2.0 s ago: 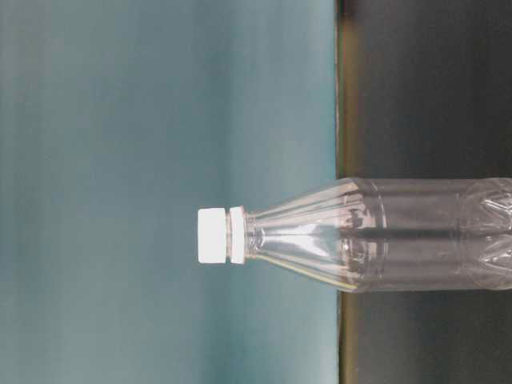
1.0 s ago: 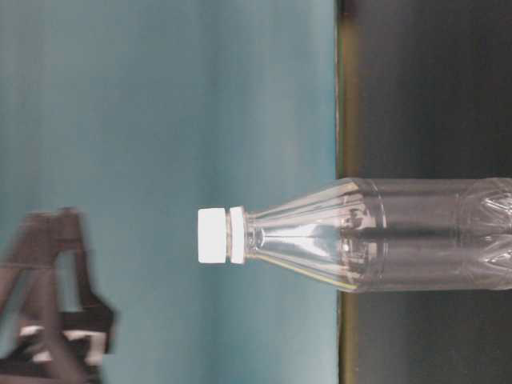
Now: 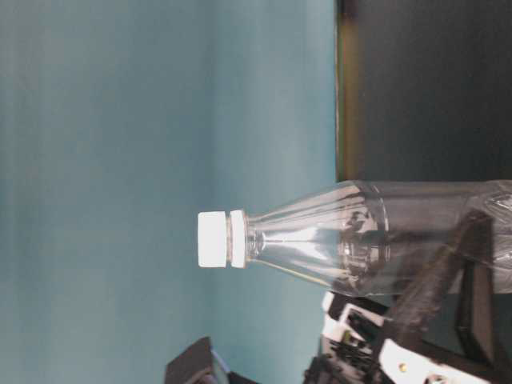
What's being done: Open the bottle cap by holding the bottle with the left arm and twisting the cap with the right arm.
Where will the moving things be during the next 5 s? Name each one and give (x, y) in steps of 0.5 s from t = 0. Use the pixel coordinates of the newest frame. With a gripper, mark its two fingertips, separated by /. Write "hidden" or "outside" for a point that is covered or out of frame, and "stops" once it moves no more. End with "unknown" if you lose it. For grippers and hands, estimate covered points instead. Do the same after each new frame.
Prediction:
left gripper: outside outside outside (95, 131)/(145, 79) (147, 186)/(181, 133) (199, 241)/(216, 188) (221, 258)/(226, 212) (223, 241)/(220, 225) (224, 223)/(218, 243) (227, 216)/(217, 249) (230, 217)/(218, 246)
right gripper: (481, 214)/(445, 227) (504, 205)/(454, 215) (504, 203)/(450, 212) stops

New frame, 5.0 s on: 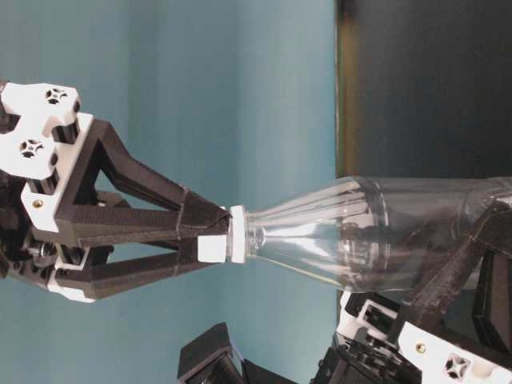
clear plastic bottle: (392, 234) (392, 233) (392, 232) (392, 232) (392, 232) (392, 232) (392, 233) (392, 234) (392, 232) (393, 225) (393, 220)
white bottle cap: (212, 234) (212, 234) (212, 233) (212, 233) (212, 233) (211, 233) (211, 235) (211, 236) (211, 235) (210, 227) (210, 218)
left gripper: (230, 218)/(218, 246) (220, 191)/(200, 238) (94, 187)/(71, 198) (77, 260)/(103, 184) (179, 269)/(190, 187) (218, 256)/(224, 195) (235, 246)/(237, 202) (237, 231)/(232, 218) (239, 215)/(225, 236) (242, 202)/(223, 238) (245, 189)/(223, 232)
right gripper: (504, 204)/(450, 214) (505, 204)/(450, 213) (505, 203)/(450, 213) (502, 202)/(448, 212) (501, 201)/(447, 212) (500, 201)/(447, 212) (499, 201)/(446, 212) (501, 202)/(447, 213) (503, 200)/(449, 210) (502, 193)/(450, 203) (502, 188)/(450, 199)

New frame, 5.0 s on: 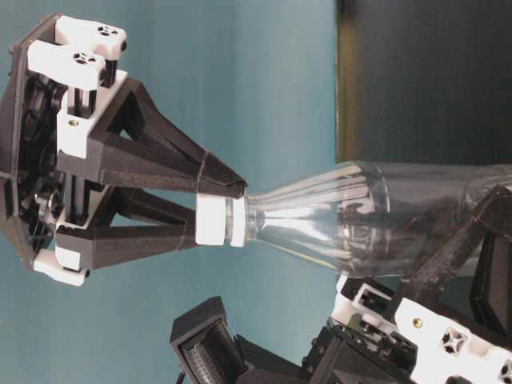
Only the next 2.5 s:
clear plastic bottle: (393, 220) (393, 223) (394, 225) (394, 226) (394, 230) (393, 238)
white bottle cap: (210, 218) (211, 223) (211, 226) (210, 227) (211, 232) (210, 241)
left gripper: (245, 188)/(223, 231) (252, 178)/(225, 235) (204, 140)/(188, 192) (116, 81)/(123, 116) (68, 62)/(17, 29) outside
right gripper: (502, 188)/(450, 198) (507, 191)/(453, 202) (509, 194)/(454, 204) (509, 195)/(453, 205) (510, 201)/(443, 216) (510, 207)/(427, 230)

